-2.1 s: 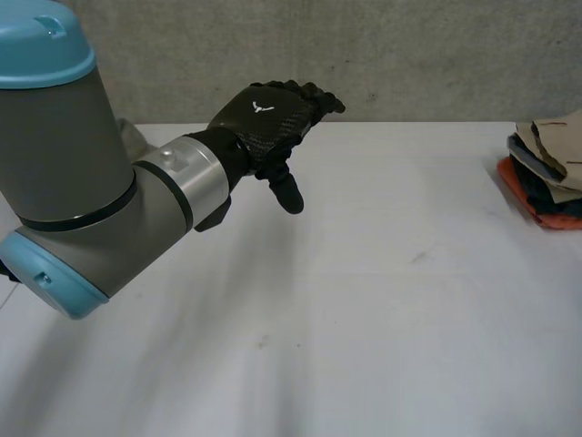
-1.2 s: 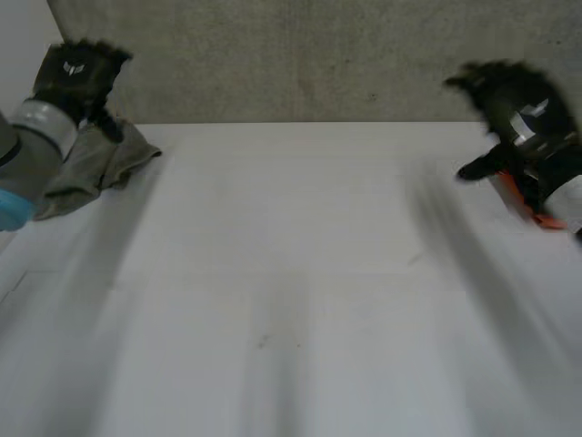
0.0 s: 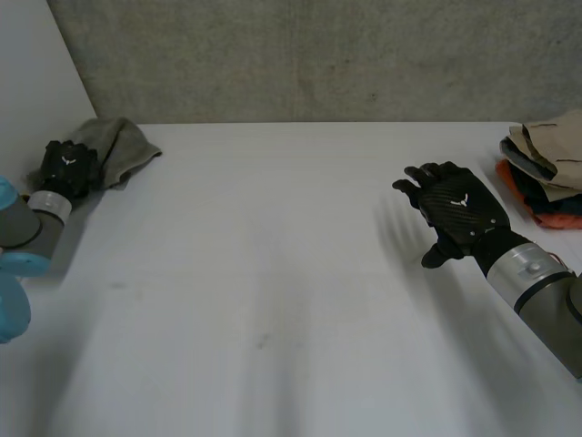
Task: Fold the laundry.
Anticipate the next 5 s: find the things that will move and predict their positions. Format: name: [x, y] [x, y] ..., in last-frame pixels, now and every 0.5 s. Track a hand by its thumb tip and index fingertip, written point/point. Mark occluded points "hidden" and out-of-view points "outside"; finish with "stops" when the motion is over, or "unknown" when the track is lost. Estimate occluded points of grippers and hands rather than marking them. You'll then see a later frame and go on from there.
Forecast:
grey towel: [95, 162] [144, 189] [371, 333] [367, 324] [363, 306] [355, 262] [364, 260] [367, 243] [370, 226] [386, 199] [406, 198]
left robot hand: [96, 182]/[95, 157] [156, 175]/[166, 138] [336, 264]/[368, 159] [242, 258]/[281, 178] [224, 278]/[265, 205] [218, 282]/[252, 201] [223, 286]/[248, 207] [246, 299]/[266, 220] [270, 312]/[283, 234] [309, 310]/[316, 237] [252, 235]/[255, 202]
right robot hand: [425, 264]/[394, 186] [429, 258]/[399, 178] [436, 263]/[406, 183] [435, 315]/[398, 249] [405, 311]/[381, 278] [366, 198]/[344, 165] [482, 259]/[454, 186] [478, 184]/[456, 129] [474, 108]/[459, 72] [487, 54]/[473, 18] [507, 78]/[495, 44]

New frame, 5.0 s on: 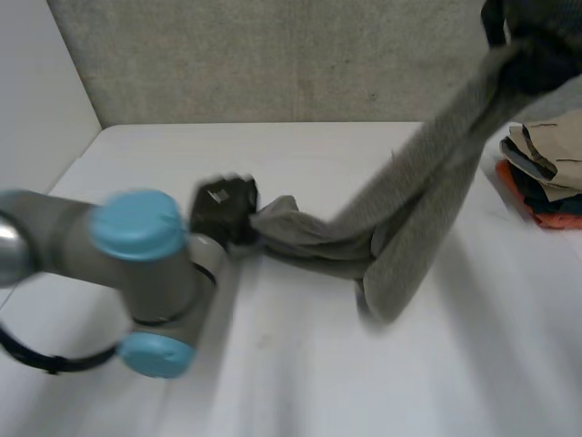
grey towel: [406, 198] [327, 250] [268, 18] [274, 185] [277, 211] [277, 216] [277, 212] [283, 222] [294, 221] [287, 58] [291, 128]
left robot hand: [252, 235]/[255, 202] [195, 162]/[210, 123] [153, 27]/[155, 2] [167, 209]/[177, 155] [155, 256]/[169, 195] [141, 272]/[158, 216] [135, 263]/[146, 230] [102, 219]/[116, 181] [116, 168]/[133, 140] [93, 22]/[97, 18] [111, 130]/[121, 108]
right robot hand: [507, 78]/[495, 44] [433, 182]/[408, 147] [442, 44]/[431, 9] [416, 221]/[387, 179] [427, 254]/[400, 214] [440, 253]/[416, 212] [442, 253]/[419, 211] [469, 236]/[439, 194] [484, 178]/[455, 142] [482, 58]/[472, 24] [468, 155]/[457, 122]

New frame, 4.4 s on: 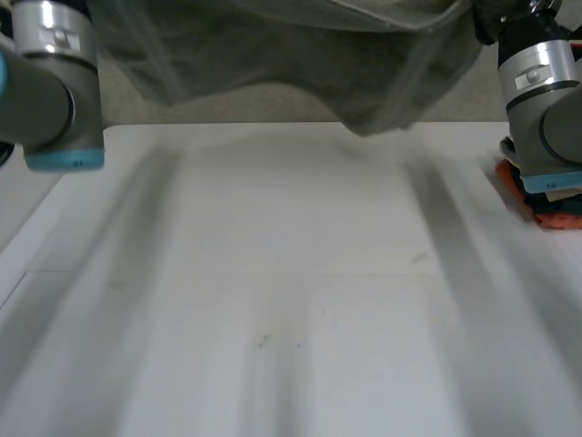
grey towel: [286, 44] [291, 114] [295, 184] [306, 258] [316, 269] [320, 258] [337, 262] [366, 269] [336, 267] [301, 270] [312, 272]
left robot hand: [89, 0]/[93, 0] [107, 108]/[116, 90] [126, 217]/[140, 180] [109, 305]/[132, 269] [141, 264]/[163, 229] [167, 222]/[187, 164] [162, 236]/[183, 160] [159, 249]/[178, 170] [145, 242]/[162, 157] [177, 244]/[199, 154] [252, 274]/[279, 187]
right robot hand: [485, 38]/[476, 5] [471, 136]/[460, 103] [457, 234]/[444, 201] [503, 303]/[474, 266] [496, 271]/[465, 228] [489, 245]/[463, 184] [520, 249]/[494, 189] [555, 241]/[530, 200] [384, 215]/[348, 165] [317, 267]/[278, 203] [401, 299]/[382, 252]

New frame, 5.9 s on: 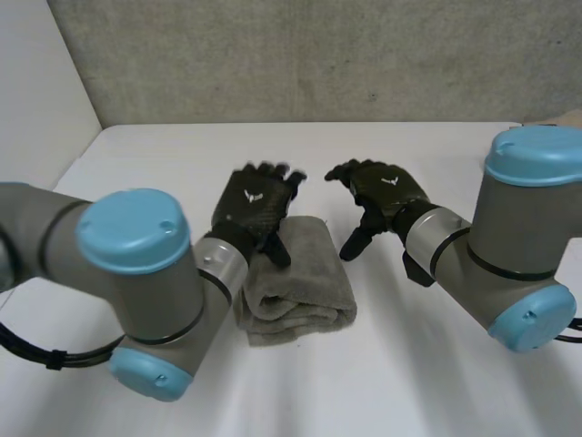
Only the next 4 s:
grey towel: [293, 280] [287, 281] [283, 281] [281, 278] [280, 253] [395, 152] [553, 47] [572, 111] [570, 131]
left robot hand: [286, 264]/[303, 176] [257, 248]/[281, 157] [241, 219]/[276, 119] [244, 204]/[285, 100] [245, 208]/[284, 105] [260, 213]/[305, 107] [293, 215]/[352, 102] [303, 221]/[365, 108] [305, 227]/[367, 115]
right robot hand: [345, 257]/[326, 178] [350, 260]/[323, 180] [328, 301]/[294, 221] [300, 329]/[263, 253] [299, 286]/[271, 230] [416, 164]/[398, 117] [565, 61]/[560, 17] outside outside

